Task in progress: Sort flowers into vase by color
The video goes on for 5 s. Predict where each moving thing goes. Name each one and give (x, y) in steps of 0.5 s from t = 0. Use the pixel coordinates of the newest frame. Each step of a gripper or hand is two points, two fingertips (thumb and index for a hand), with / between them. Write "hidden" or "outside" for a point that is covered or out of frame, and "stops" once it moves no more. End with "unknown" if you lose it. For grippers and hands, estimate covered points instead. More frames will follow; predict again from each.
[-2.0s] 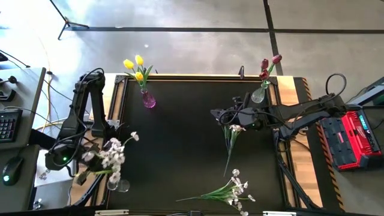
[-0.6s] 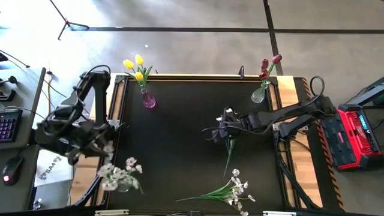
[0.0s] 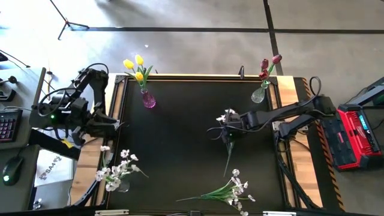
white flower bunch: (229, 133) (229, 133) (213, 123) (198, 112) (183, 102) (182, 100) (180, 99) (172, 100) (144, 107) (126, 129) (115, 137)
left gripper: (113, 128)/(107, 137) (110, 125)/(103, 137) (129, 122)/(125, 133) (148, 118)/(147, 129) (167, 115)/(169, 125) (180, 112)/(182, 122) (187, 112)/(187, 120) (177, 116)/(177, 119) (147, 121)/(146, 124) (125, 143)/(122, 145) (115, 151)/(113, 153)
right gripper: (222, 137)/(235, 138) (227, 142)/(231, 143) (215, 132)/(218, 133) (204, 122)/(205, 124) (192, 112)/(193, 114) (187, 111)/(187, 113) (184, 110)/(184, 113) (188, 105)/(189, 110) (197, 102)/(198, 106) (199, 107)/(201, 110) (202, 111)/(204, 113)
hand on the left: outside outside outside outside (169, 27)/(167, 32) (183, 31)/(181, 36) (194, 44)/(191, 48) (198, 61)/(194, 65) (192, 64)/(190, 68) (186, 31)/(184, 35) outside
hand on the right: outside outside outside outside outside outside (249, 24)/(251, 28) (241, 25)/(243, 28) (243, 34)/(245, 37) (243, 36)/(246, 40) (226, 27)/(229, 31)

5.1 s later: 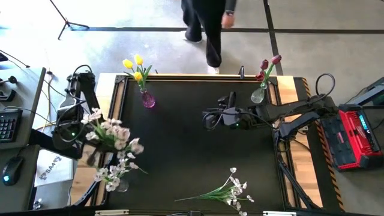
white flower bunch: (117, 171) (117, 171) (117, 171) (117, 171) (117, 171) (118, 172) (121, 174) (120, 179) (119, 181) (120, 177) (120, 180)
white flower bunch: (113, 137) (98, 136) (92, 137) (83, 124) (81, 119) (90, 150) (99, 161) (104, 161) (103, 164) (102, 166) (109, 168)
left gripper: (114, 152)/(112, 154) (104, 151)/(102, 153) (98, 148)/(95, 150) (89, 137)/(87, 139) (87, 132)/(85, 135) (94, 158)/(92, 160) (104, 169)/(102, 171) (105, 171)/(103, 173) (103, 171)/(101, 173) (103, 172)/(100, 174) (110, 162)/(103, 170)
right gripper: (202, 112)/(204, 114) (203, 113)/(205, 115) (204, 114)/(206, 116) (204, 113)/(206, 115) (204, 113)/(206, 115) (204, 116)/(206, 118) (203, 116)/(205, 119) (203, 118)/(205, 120) (203, 119)/(205, 121) (202, 121)/(204, 123) (202, 122)/(204, 125)

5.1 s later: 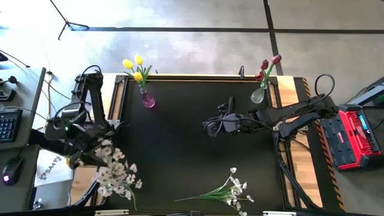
white flower bunch: (223, 193) (223, 193) (223, 193) (223, 193) (223, 193) (224, 193) (222, 186) (216, 173) (201, 166) (194, 161) (192, 152)
left gripper: (112, 160)/(103, 169) (120, 132)/(112, 146) (126, 118)/(120, 135) (134, 126)/(128, 145) (154, 131)/(149, 149) (177, 135)/(175, 151) (184, 140)/(182, 155) (184, 140)/(182, 155) (182, 139)/(180, 153) (176, 135)/(172, 150) (175, 134)/(172, 148)
right gripper: (202, 122)/(203, 125) (205, 129)/(207, 133) (211, 147)/(214, 157) (216, 174)/(218, 185) (217, 184)/(219, 192) (218, 190)/(219, 194) (217, 183)/(217, 187) (212, 168)/(211, 171) (202, 161)/(200, 164) (197, 156)/(194, 158) (197, 147)/(194, 149)

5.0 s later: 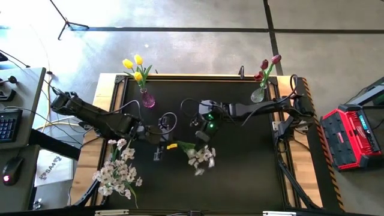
white flower bunch: (192, 152) (181, 128) (170, 105) (171, 97) (183, 106) (185, 109) (184, 114) (166, 115) (137, 114) (102, 118) (82, 128)
left gripper: (175, 134)/(172, 148) (166, 122)/(165, 132) (157, 111)/(157, 116) (158, 109)/(159, 111) (170, 118)/(171, 122) (174, 123)/(176, 128) (180, 128)/(180, 132) (166, 130)/(165, 133) (139, 129)/(137, 132) (108, 132)/(105, 134) (91, 139)/(88, 141)
right gripper: (197, 147)/(194, 149) (192, 131)/(191, 134) (188, 115)/(188, 119) (182, 107)/(184, 113) (179, 110)/(181, 117) (180, 114)/(182, 118) (181, 119)/(183, 123) (182, 118)/(184, 122) (182, 114)/(187, 118) (182, 120)/(188, 124) (185, 138)/(190, 141)

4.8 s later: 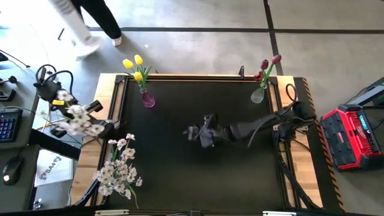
white flower bunch: (81, 121) (83, 137) (91, 146) (99, 152) (106, 152) (109, 152) (110, 151) (112, 150) (114, 148) (109, 148) (105, 152)
left gripper: (89, 132)/(86, 134) (94, 150)/(91, 152) (100, 156)/(97, 158) (105, 160)/(102, 162) (109, 161)/(106, 163) (111, 161)/(108, 162) (113, 160)/(110, 162) (114, 160)/(111, 162) (114, 160)/(111, 162) (108, 162)/(105, 164) (103, 162)/(100, 164)
right gripper: (183, 132)/(188, 136) (188, 148)/(192, 150) (187, 148)/(191, 151) (186, 148)/(191, 151) (186, 146)/(190, 149) (186, 144)/(190, 147) (186, 141)/(190, 144) (185, 138)/(190, 141) stops

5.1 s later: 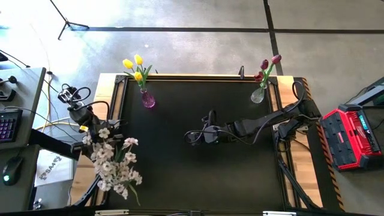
white flower bunch: (119, 180) (118, 182) (119, 179) (121, 172) (117, 180) stops
white flower bunch: (115, 166) (113, 167) (115, 161) (115, 158) (112, 161) (103, 167) (101, 163) (98, 167) stops
white flower bunch: (104, 153) (103, 154) (97, 150) (95, 148) (96, 150) (122, 149) (134, 125) (110, 112) (140, 142) stops
left gripper: (102, 162)/(99, 164) (101, 163)/(98, 164) (95, 155)/(92, 157) (94, 153)/(91, 155) (95, 154)/(91, 156) (99, 151)/(79, 158) (115, 127)/(101, 140) (117, 124)/(105, 138) (124, 128)/(112, 142) (128, 128)/(116, 142) (129, 130)/(117, 143)
right gripper: (184, 137)/(188, 140) (184, 137)/(188, 140) (184, 137)/(188, 140) (185, 137)/(190, 140) (186, 140)/(190, 143) (186, 140)/(190, 143) (179, 133)/(181, 135) (179, 123)/(181, 124) (177, 119)/(179, 120) (166, 141)/(172, 144) (154, 145)/(161, 152)

